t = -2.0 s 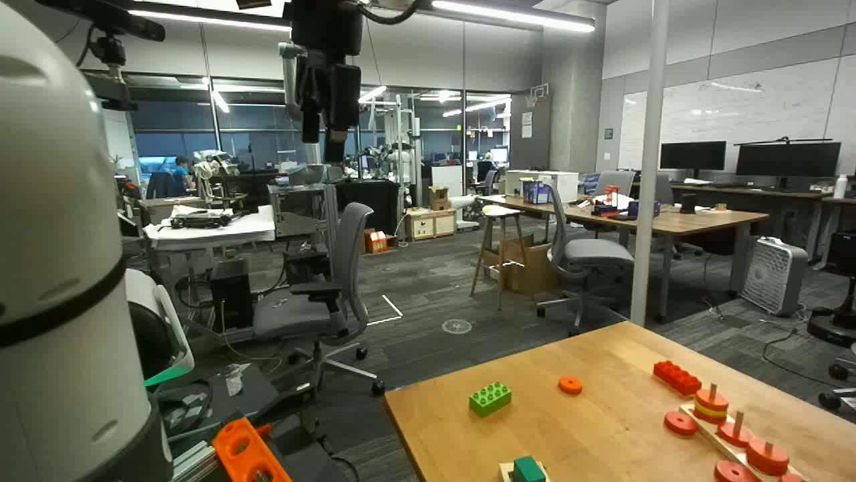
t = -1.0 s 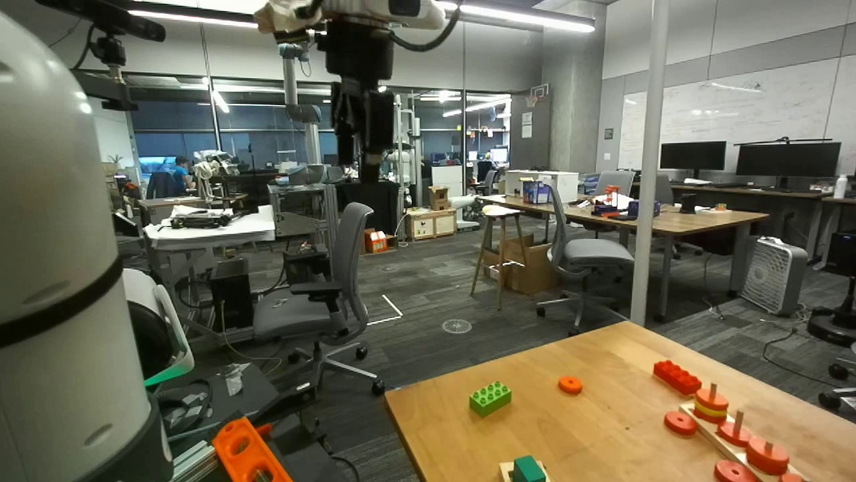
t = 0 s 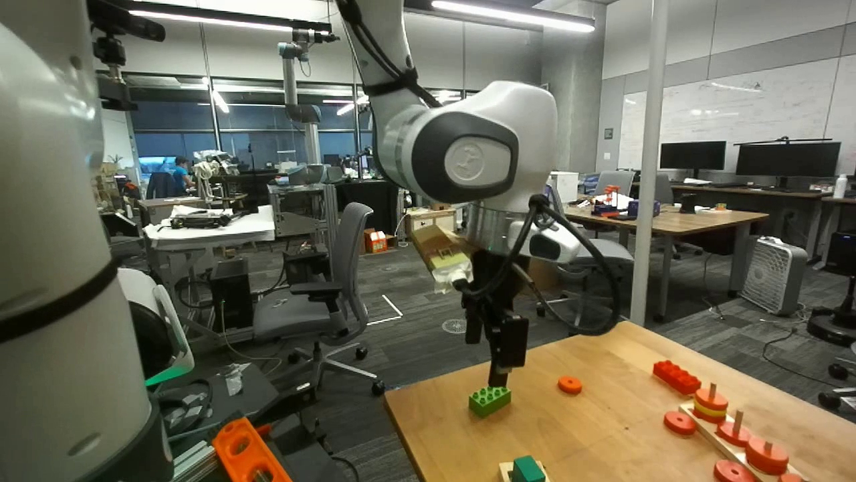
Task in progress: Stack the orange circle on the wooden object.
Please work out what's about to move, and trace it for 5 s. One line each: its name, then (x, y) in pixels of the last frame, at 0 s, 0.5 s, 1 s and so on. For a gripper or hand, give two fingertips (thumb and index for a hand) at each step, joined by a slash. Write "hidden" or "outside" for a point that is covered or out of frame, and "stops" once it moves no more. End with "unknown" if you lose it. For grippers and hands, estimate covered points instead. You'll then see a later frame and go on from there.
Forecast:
human hand: outside (109, 162)/(135, 168) (138, 165)/(166, 171) (157, 173)/(185, 177) (160, 163)/(188, 164) (157, 158)/(185, 158) (146, 158)/(174, 158) (133, 159)/(161, 158) (122, 160)/(150, 158) (118, 162)/(145, 159) (114, 160)/(140, 159)
gripper: (497, 384)/(473, 345) (526, 406)/(500, 368) (552, 405)/(523, 370) (561, 412)/(532, 378) (572, 408)/(539, 376) (589, 395)/(554, 367) (593, 393)/(557, 365) (593, 394)/(558, 365) (591, 398)/(557, 368) (585, 398)/(552, 368) (574, 394)/(557, 377)

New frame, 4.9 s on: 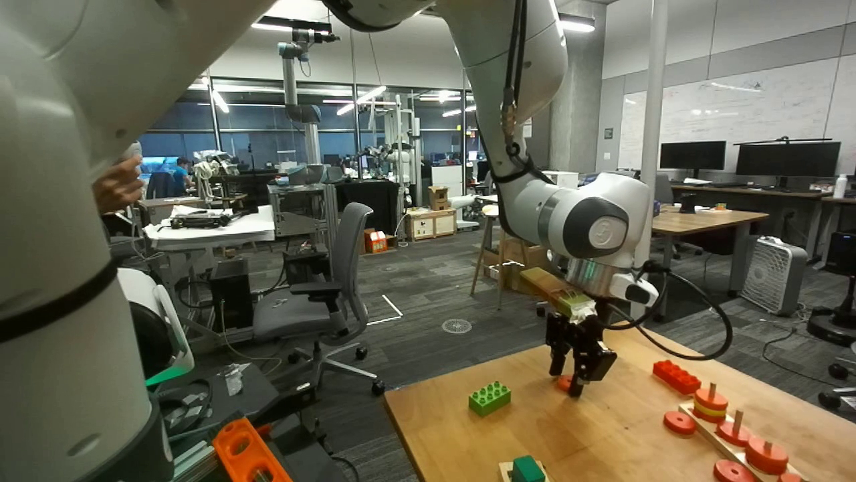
small orange disc: (567, 383) (569, 381) (597, 345) (647, 346) (682, 360) (708, 382) (729, 394) (734, 399) (738, 404) stops
human hand: (115, 161)/(142, 159) (104, 159)/(130, 158) outside (94, 159)/(119, 166) (119, 162)/(146, 166) (143, 176)/(171, 178) (164, 182)/(192, 183) (177, 189)/(205, 188) (184, 190)/(213, 189) (183, 198)/(210, 197) (186, 202)/(215, 203)
gripper: (575, 395)/(556, 376) (572, 390)/(558, 376) (599, 354)/(582, 342) (657, 351)/(635, 340) (702, 374)/(676, 362) (722, 395)/(693, 381) (748, 410)/(717, 395) (748, 413)/(719, 397) (754, 420)/(725, 403) stops

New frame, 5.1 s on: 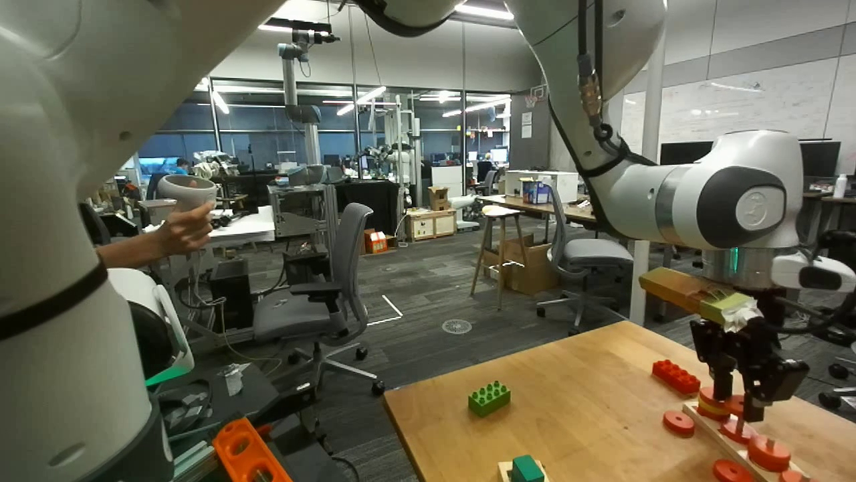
small orange disc: (740, 406) (734, 406) (730, 406) (729, 407) (727, 420) (720, 418) (706, 408) stops
wooden peg board with stacked discs: (757, 454) (750, 453) (747, 454) (746, 454) (745, 454) (739, 447) (725, 435) stops
human hand: (186, 202)/(215, 204) (190, 201)/(220, 202) (193, 202)/(224, 207) (194, 204)/(225, 209) (195, 206)/(227, 211) (171, 169)/(202, 169) outside outside outside outside outside
gripper: (755, 422)/(727, 403) (747, 423)/(721, 403) (744, 423)/(718, 403) (743, 424)/(718, 403) (743, 430)/(715, 405) (758, 436)/(704, 390) (707, 383)/(658, 351) (622, 298)/(579, 285) (559, 238)/(520, 231) (489, 188)/(455, 185) (390, 112)/(361, 118)

